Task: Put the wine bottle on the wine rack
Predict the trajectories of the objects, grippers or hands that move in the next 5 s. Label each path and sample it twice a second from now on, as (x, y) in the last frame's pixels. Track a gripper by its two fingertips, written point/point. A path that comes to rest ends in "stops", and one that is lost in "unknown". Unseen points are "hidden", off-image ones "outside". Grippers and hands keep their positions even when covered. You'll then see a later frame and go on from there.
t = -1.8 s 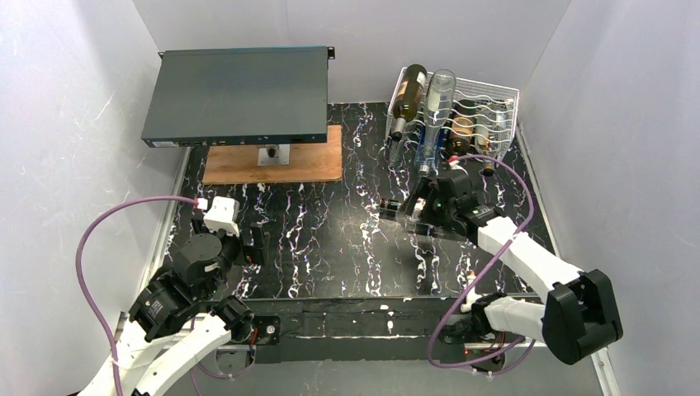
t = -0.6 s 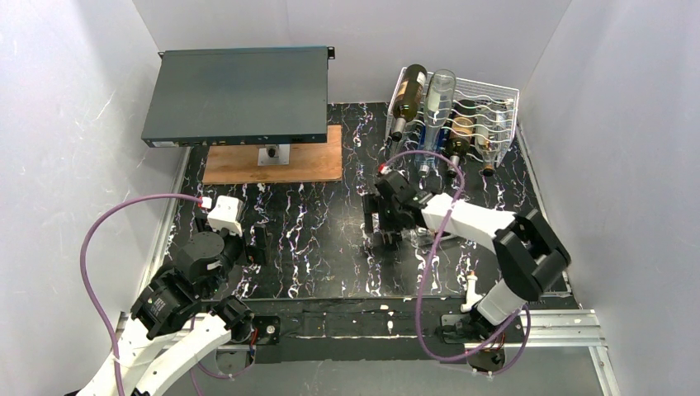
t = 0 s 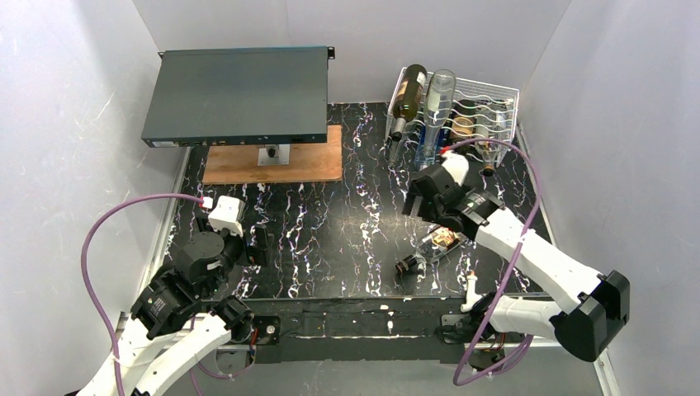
clear bottle with gold label: (433, 246) (433, 246) (433, 246) (433, 246) (435, 249) (440, 249) (447, 223) (469, 178) (476, 138) (470, 123) (468, 120)
right gripper: (405, 214)/(415, 182) (436, 234)/(430, 207) (452, 243)/(434, 221) (452, 248)/(432, 225) (452, 254)/(431, 231) (456, 245)/(435, 227) (460, 216)/(437, 207) (481, 172)/(459, 164) (491, 132)/(469, 125) (485, 120)/(464, 112) (482, 116)/(460, 108)

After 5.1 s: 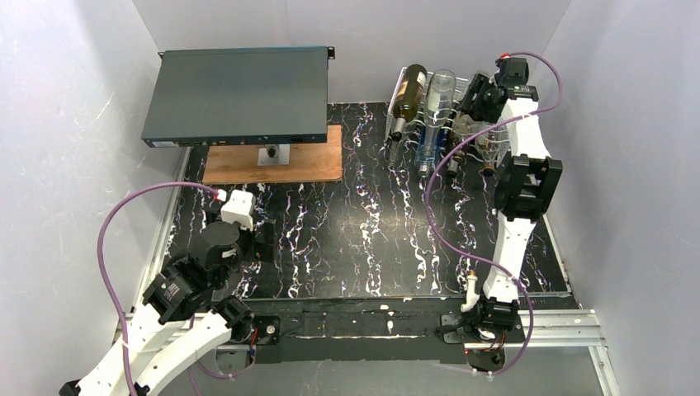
right gripper: (481, 115)/(459, 107) (481, 108)/(459, 101) (481, 102)/(459, 94) (480, 99)/(457, 92) (477, 98)/(454, 93) (477, 100)/(454, 95) (477, 104)/(454, 100) (477, 109)/(454, 104) (477, 109)/(454, 103) (477, 103)/(455, 97) (473, 132)/(452, 125)

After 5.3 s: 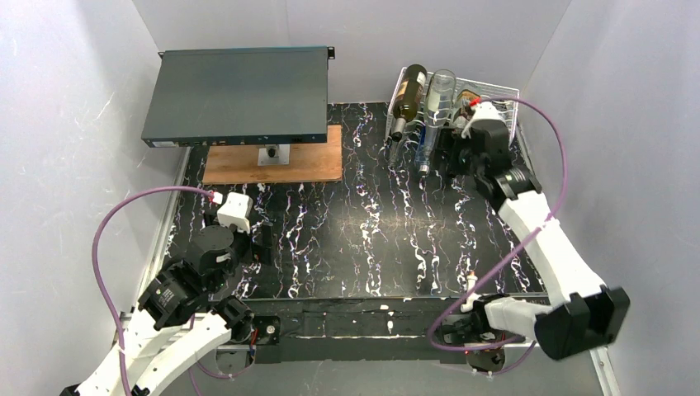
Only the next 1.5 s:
left gripper: (269, 263)/(268, 226) (263, 268)/(270, 236) (209, 244)/(183, 230) (185, 246)/(156, 234)
right gripper: (467, 173)/(447, 166) (478, 200)/(456, 192) (490, 206)/(487, 167) (511, 209)/(513, 162)

